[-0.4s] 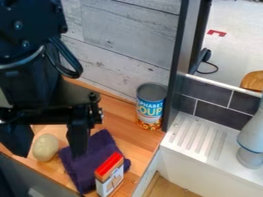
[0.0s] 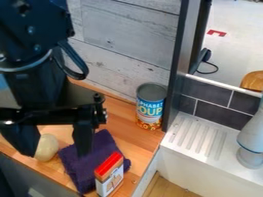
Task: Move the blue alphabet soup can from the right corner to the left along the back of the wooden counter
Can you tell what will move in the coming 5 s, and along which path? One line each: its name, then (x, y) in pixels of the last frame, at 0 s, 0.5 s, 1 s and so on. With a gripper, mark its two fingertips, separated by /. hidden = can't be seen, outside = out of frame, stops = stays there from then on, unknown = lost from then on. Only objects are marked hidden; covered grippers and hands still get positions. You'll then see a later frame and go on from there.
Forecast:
blue alphabet soup can: (151, 107) (151, 107) (151, 107) (151, 107) (151, 107) (151, 107) (148, 105) (143, 103) (138, 101) (132, 98) (124, 95)
black robot gripper: (30, 156)/(83, 156) (80, 137)/(125, 140) (130, 117)/(166, 123) (154, 111)/(184, 119) (156, 116)/(182, 126) (153, 117)/(180, 127) (148, 116)/(175, 124) (131, 110)/(158, 116) (118, 107)/(145, 110) (112, 106)/(139, 107) (107, 106)/(134, 105)

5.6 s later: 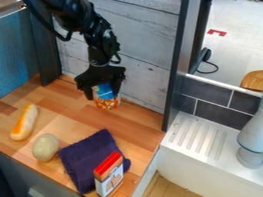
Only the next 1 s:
blue alphabet soup can: (106, 88) (94, 83) (86, 80)
black robot gripper: (90, 100)/(115, 95) (79, 94)/(103, 88) (70, 92)/(95, 85)

